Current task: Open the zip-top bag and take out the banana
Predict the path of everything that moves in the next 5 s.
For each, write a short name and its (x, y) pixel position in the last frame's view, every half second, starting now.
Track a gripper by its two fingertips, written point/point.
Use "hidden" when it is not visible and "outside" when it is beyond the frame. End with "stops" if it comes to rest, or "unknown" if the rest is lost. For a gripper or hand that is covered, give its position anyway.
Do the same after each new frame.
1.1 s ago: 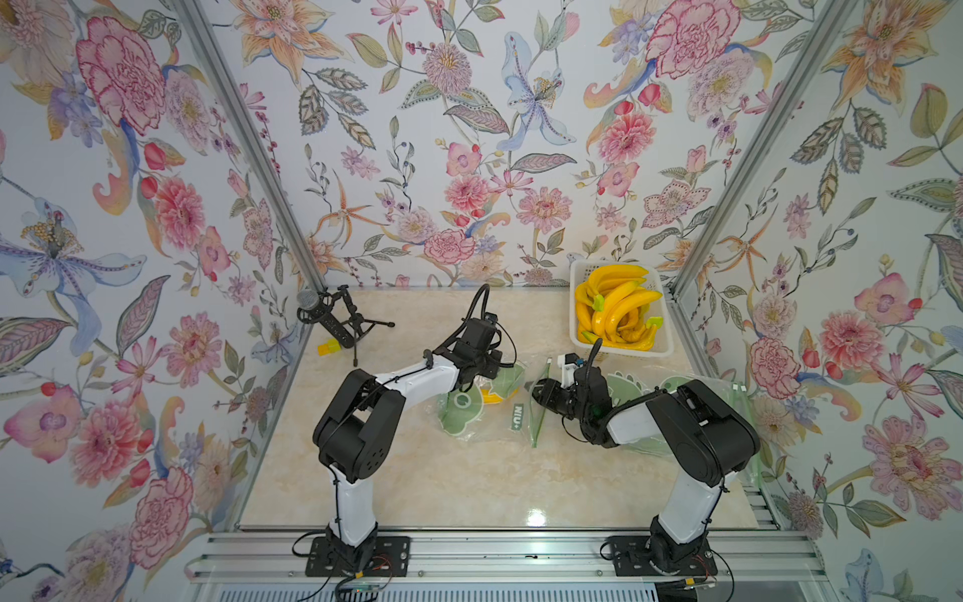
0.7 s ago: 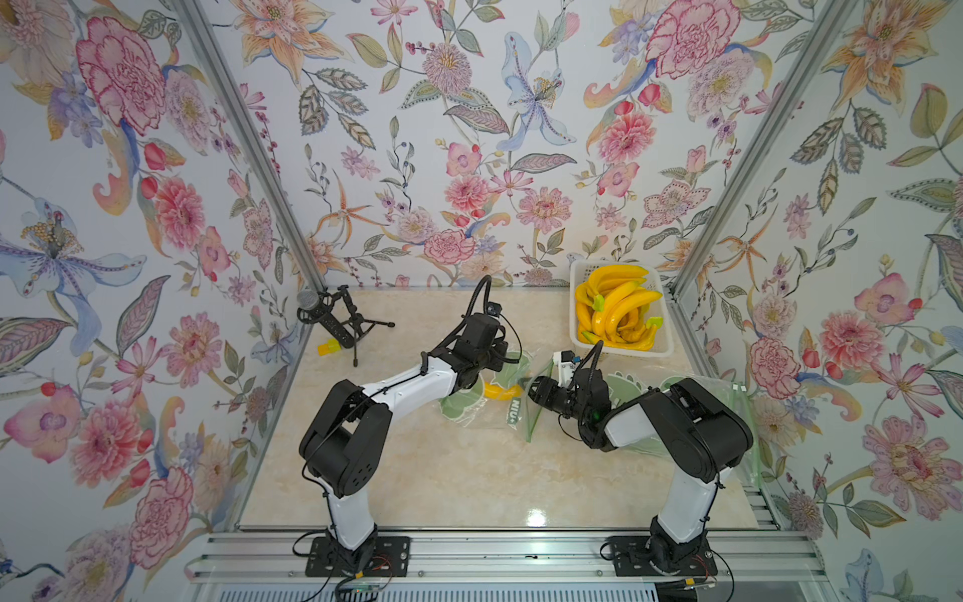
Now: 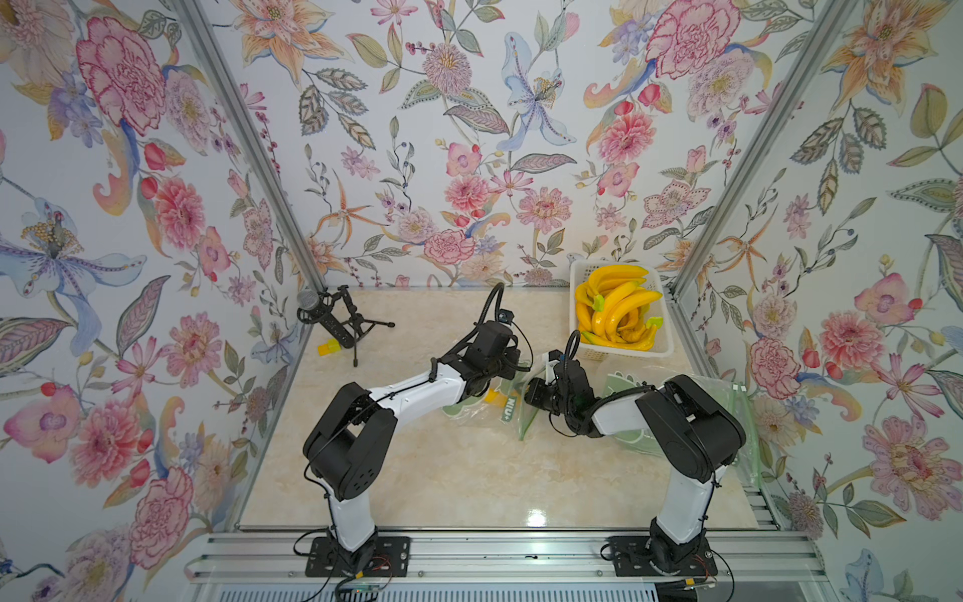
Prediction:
clear zip-top bag with green print: (492, 397) (479, 385) (462, 387) (450, 385) (459, 389) (479, 388) (510, 384) (589, 382) (644, 386) (661, 396) (664, 401)
yellow banana: (500, 397) (498, 400) (536, 390) (586, 336) (607, 333) (610, 335) (614, 337) hidden hidden hidden (614, 337)
robot's left gripper: (509, 351)/(509, 352) (463, 343)/(464, 343) (433, 356)/(434, 356) (424, 351)/(425, 351) (434, 350)/(434, 350) (461, 346)/(461, 346) (503, 335)/(504, 335) (581, 296)/(581, 296) (645, 328)/(646, 328) (623, 346)/(644, 342) (597, 355)/(623, 353)
robot's right gripper: (517, 387)/(522, 389) (527, 387)/(531, 389) (563, 374)/(567, 375) (636, 313)/(642, 315) (642, 316)/(647, 317) (637, 316)/(658, 318) (664, 311)/(693, 319) (694, 319)/(723, 331) (742, 326)/(776, 344) (692, 356)/(723, 373) (653, 382)/(682, 401)

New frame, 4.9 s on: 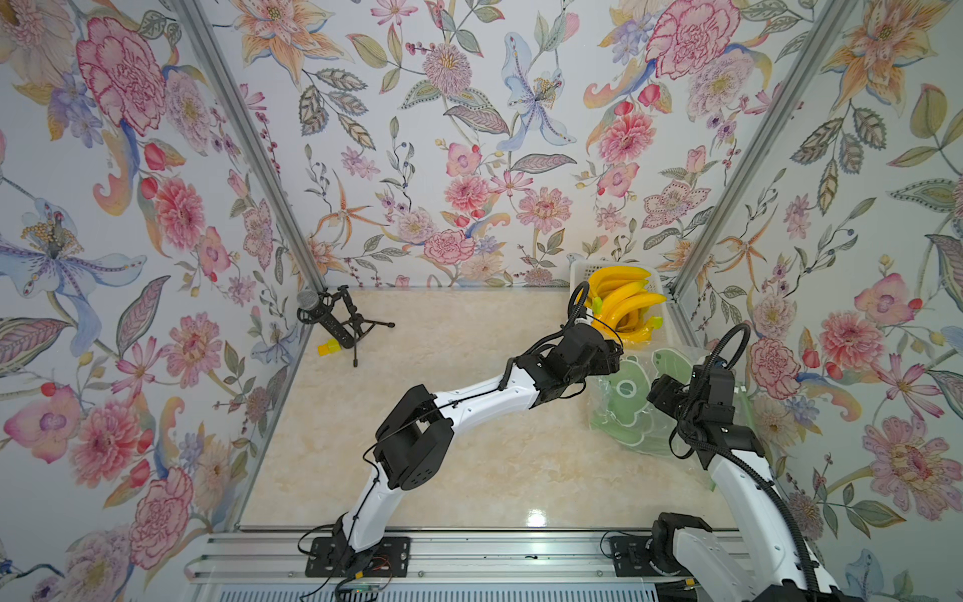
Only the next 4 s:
clear zip-top bag with green print: (664, 399) (666, 408) (668, 414) (666, 416) stops
robot's left gripper: (593, 351)/(620, 348) (617, 386)/(637, 387) (624, 402)/(644, 404) (610, 400)/(635, 404) (590, 351)/(627, 361) (414, 347)/(453, 349) (342, 363)/(382, 358) (351, 367)/(390, 368) (345, 367)/(384, 367)
robot's right gripper: (656, 383)/(685, 400) (664, 400)/(689, 425) (671, 408)/(694, 436) (672, 397)/(697, 428) (669, 363)/(704, 386) (620, 362)/(658, 367) (609, 370)/(645, 369) (608, 376)/(644, 374) (615, 372)/(653, 373)

